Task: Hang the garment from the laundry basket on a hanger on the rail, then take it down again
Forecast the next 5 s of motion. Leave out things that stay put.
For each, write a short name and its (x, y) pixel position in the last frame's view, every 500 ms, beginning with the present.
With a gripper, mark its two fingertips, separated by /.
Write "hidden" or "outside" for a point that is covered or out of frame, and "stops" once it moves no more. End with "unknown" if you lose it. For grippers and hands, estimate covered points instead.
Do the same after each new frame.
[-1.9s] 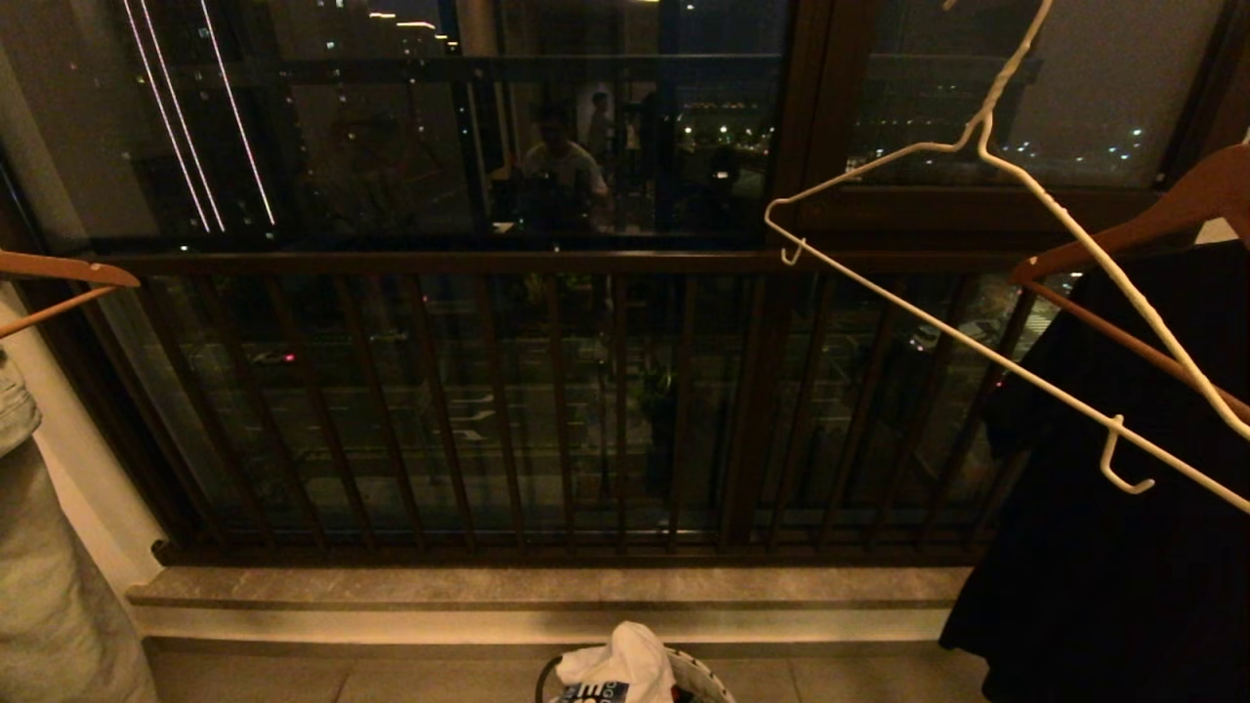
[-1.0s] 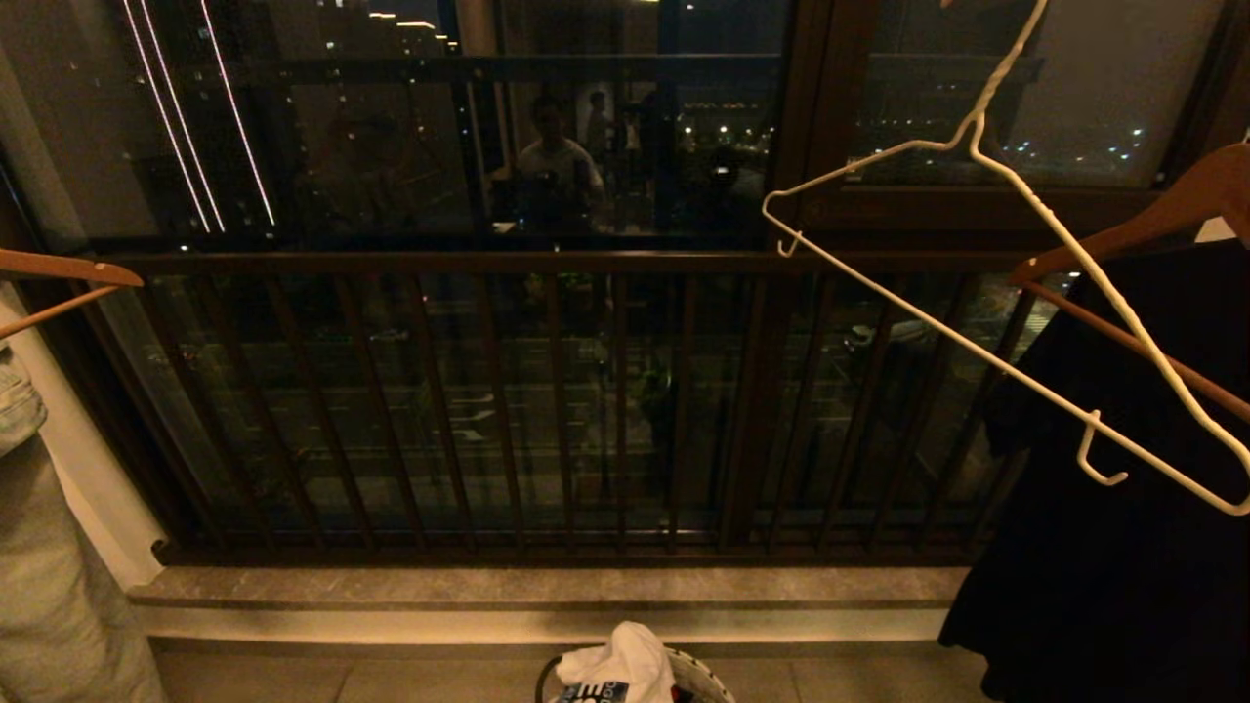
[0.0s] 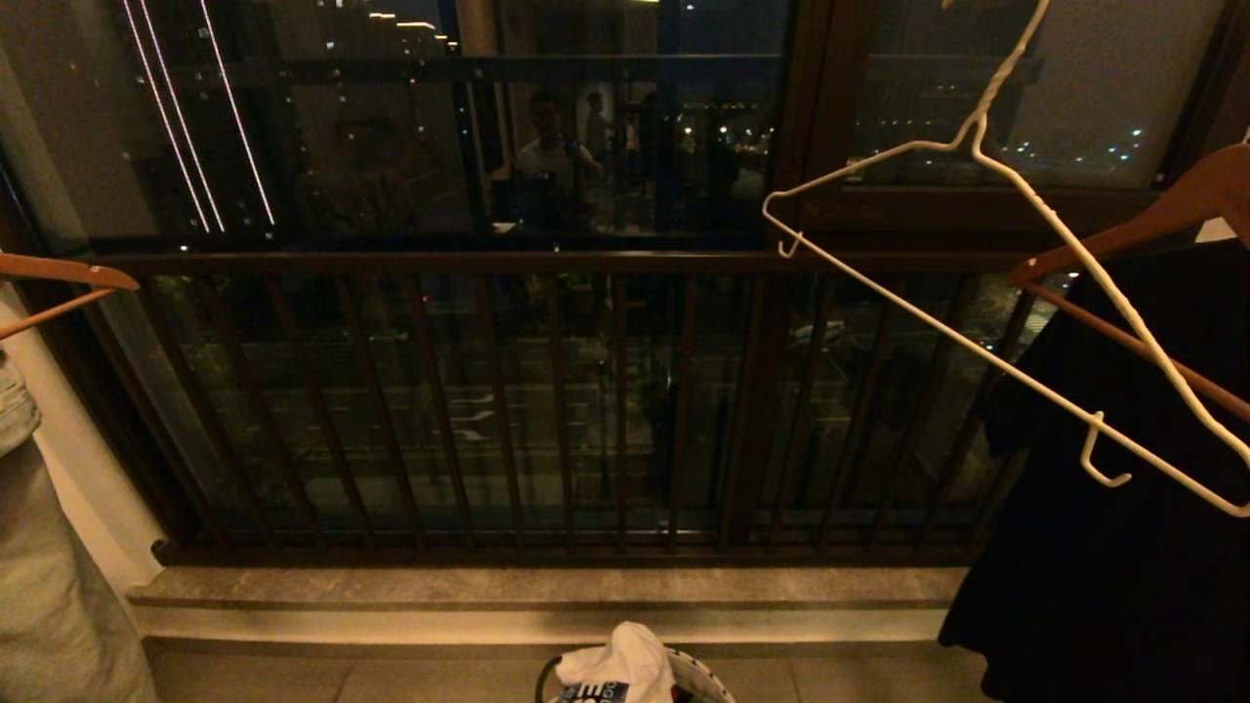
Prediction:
white wire hanger: (1018, 268) (1021, 269) (1023, 269) (1002, 267) (1081, 265) (1102, 268) (1096, 262) (1114, 252) (1137, 292) (1116, 356) (1069, 409)
robot's right gripper: outside (1212, 150)/(1227, 161) (986, 250)/(1053, 231) (920, 298)/(1000, 269) (955, 304)/(976, 295) (980, 298)/(992, 293) (996, 294)/(1007, 287) (1046, 288)/(1055, 279) (1139, 377)/(1142, 364) (1080, 468)/(1081, 452) (979, 523)/(984, 508)

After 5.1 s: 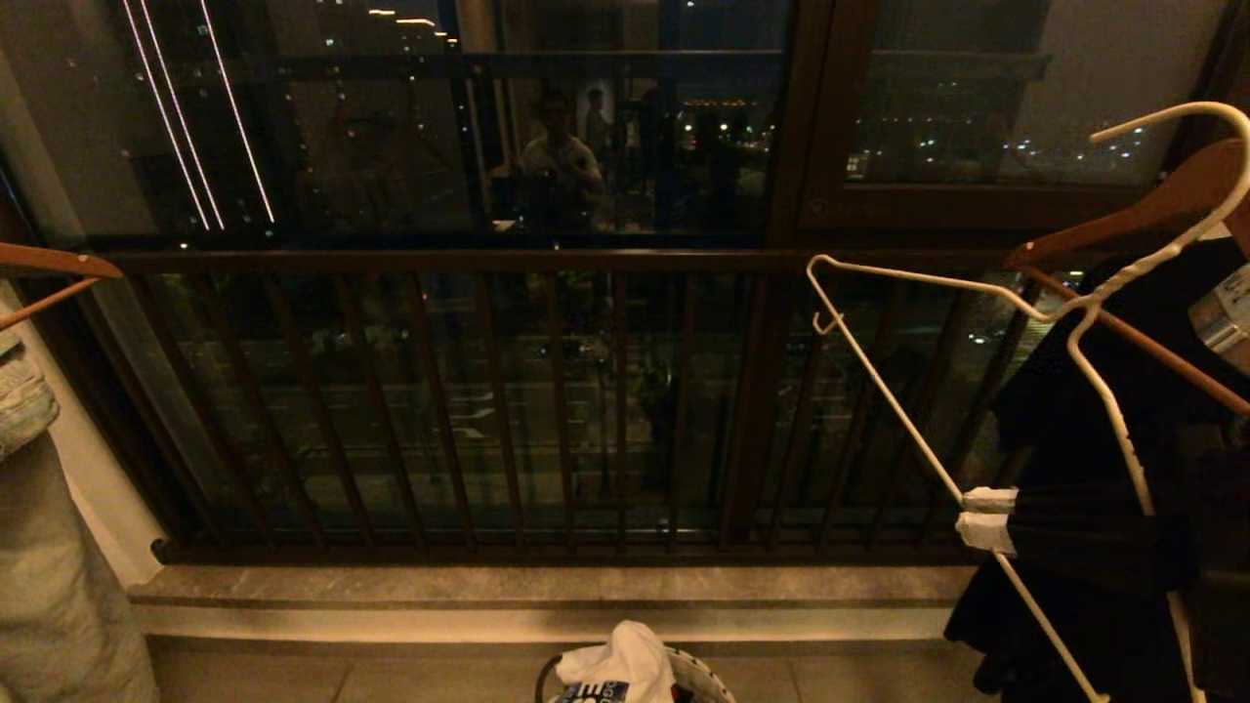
white wire hanger: (1055, 420) (1046, 439) (1059, 439) (1066, 439) (1064, 445) (1057, 452) (1051, 461) (1052, 466) stops
white printed T-shirt: (607, 695) (607, 695) (607, 695) (604, 686) (601, 672) (597, 654) (593, 636) (590, 624) (587, 613) stops
robot's right gripper: (963, 525)/(968, 510) (957, 550)/(963, 536) (969, 546)/(975, 532) (974, 547)/(980, 533) (977, 547)/(983, 534) (972, 545)/(978, 533) (970, 558)/(977, 545) (963, 563)/(970, 550) (965, 576)/(971, 563) stops

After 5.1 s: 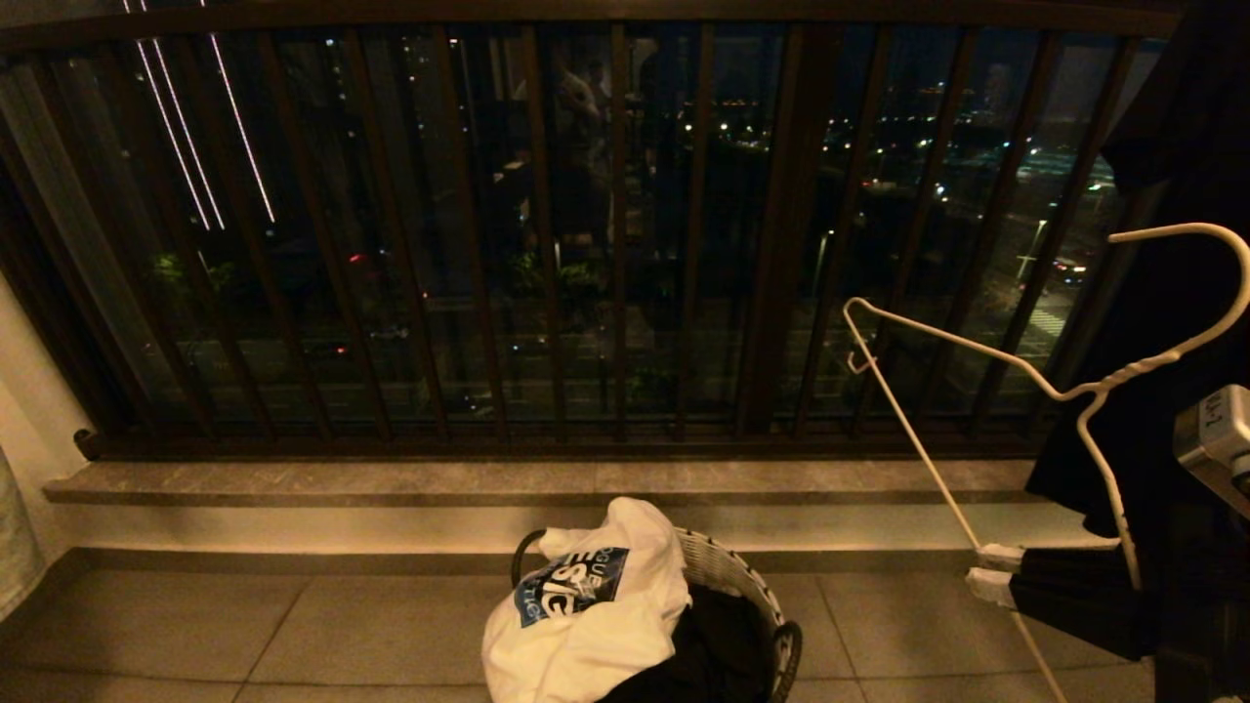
white wire hanger: (1057, 475) (1070, 476) (1088, 479) (1105, 483) (1116, 490) (1123, 506) (1134, 506) (1153, 478) (1160, 471) (1151, 444) (1130, 424)
white printed T-shirt: (586, 607) (586, 606) (585, 598) (583, 583) (581, 568) (579, 556) (577, 546) stops
robot's left gripper: outside outside outside outside outside outside outside outside outside outside (50, 682)/(55, 684)
robot's right gripper: (974, 578)/(980, 564) (983, 583)/(990, 569) (998, 589)/(1005, 574) (1023, 591)/(1029, 576) (1033, 600)/(1039, 585) (1033, 628)/(1039, 612) (1055, 631)/(1061, 614) (1072, 592)/(1078, 576) (1072, 585)/(1078, 569) (1062, 556)/(1068, 541) (1045, 540)/(1051, 525)

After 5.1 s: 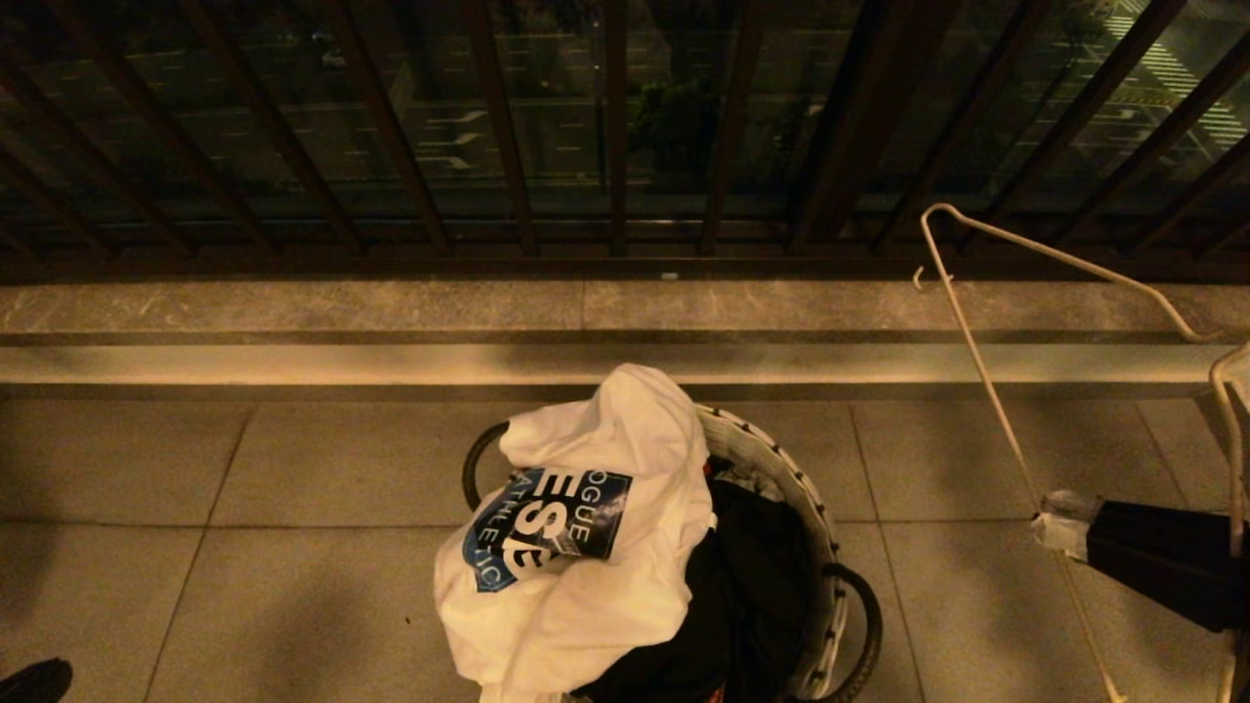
white wire hanger: (1127, 422) (1071, 399) (1025, 376) (1037, 358) (1041, 346) (1050, 338) (1061, 331) (1068, 327) (1072, 325) (1078, 320) (1086, 316)
white printed T-shirt: (574, 537) (574, 537) (574, 537) (574, 537) (574, 537) (574, 537) (574, 539) (570, 547) (561, 557) stops
robot's left gripper: (64, 658)/(70, 660) (279, 448)/(282, 450) (541, 415)/(543, 417) (637, 438)/(659, 456) (639, 454)/(693, 505) (640, 467)/(685, 509) (648, 492)/(651, 494) (568, 544)/(571, 546) (506, 562)/(509, 564) (509, 591)/(531, 617) (513, 494)/(577, 558)
robot's right gripper: (1039, 528)/(1046, 514) (961, 466)/(969, 454) (926, 431)/(936, 422) (941, 410)/(951, 403) (941, 401)/(952, 395) (951, 394)/(961, 387) (956, 388)/(966, 382) (960, 384)/(971, 377) (963, 382)/(974, 376) (966, 381)/(977, 374) (974, 375)/(985, 368)

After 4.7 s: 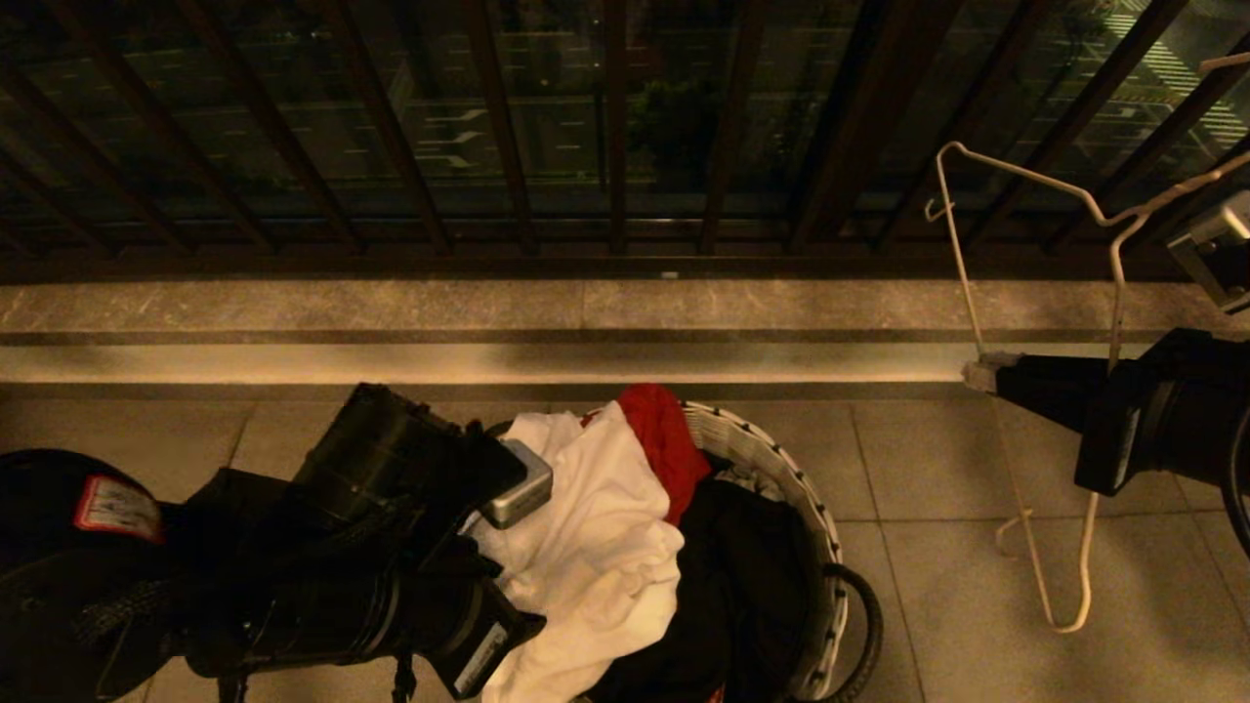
white wire hanger: (1082, 318) (1089, 315) (1093, 313) (1096, 312) (1104, 308) (1113, 303) stops
robot's left gripper: (506, 568)/(549, 619) (546, 474)/(603, 529) (602, 496)/(605, 499) (568, 476)/(615, 524) (523, 494)/(584, 569) (469, 559)/(531, 660) (469, 546)/(540, 653) (504, 540)/(577, 643) (522, 529)/(594, 628) (501, 473)/(583, 561) (451, 503)/(537, 595)
robot's right gripper: (971, 377)/(981, 371) (975, 373)/(986, 367) (977, 372)/(988, 365) (979, 371)/(990, 364) (986, 366)/(997, 360) (993, 363)/(1004, 356) stops

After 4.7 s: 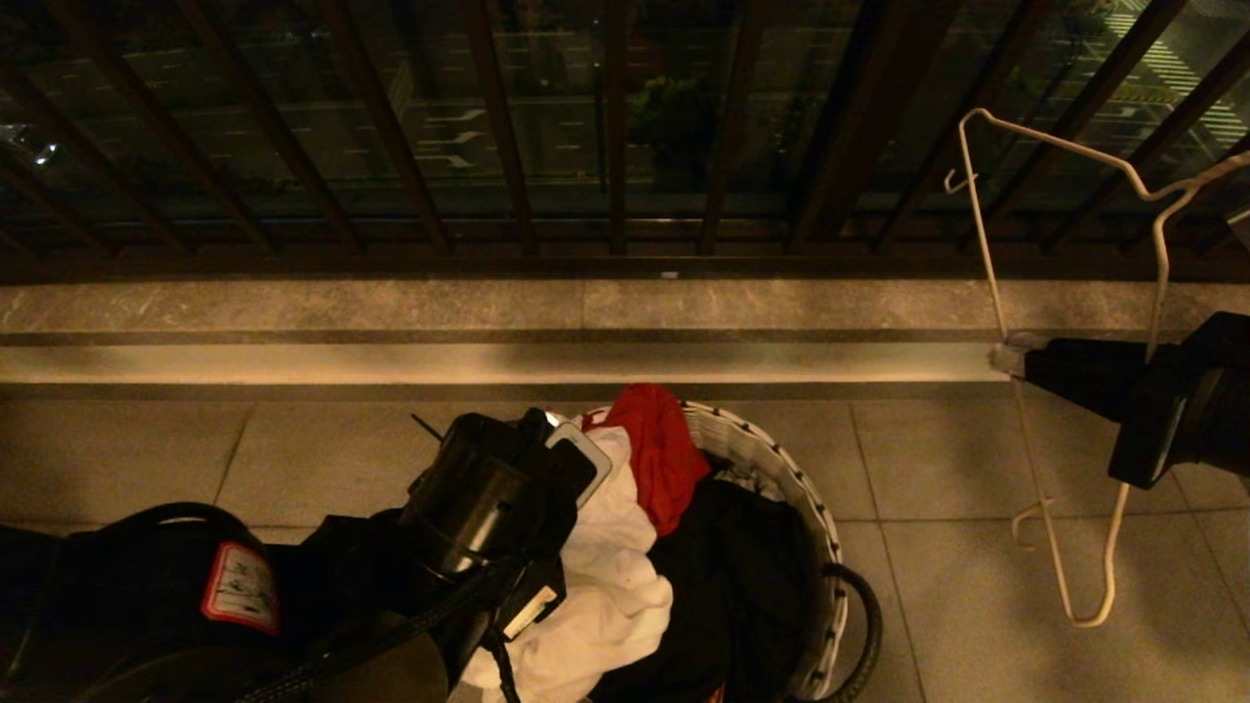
robot's left gripper: (474, 469)/(561, 556) (451, 550)/(532, 651) (440, 577)/(524, 678) (475, 540)/(575, 625) (497, 579)/(588, 658) (461, 653)/outside (509, 554)/(612, 631) (565, 598)/(669, 665) (535, 658)/outside (511, 655)/outside (499, 574)/(589, 658)

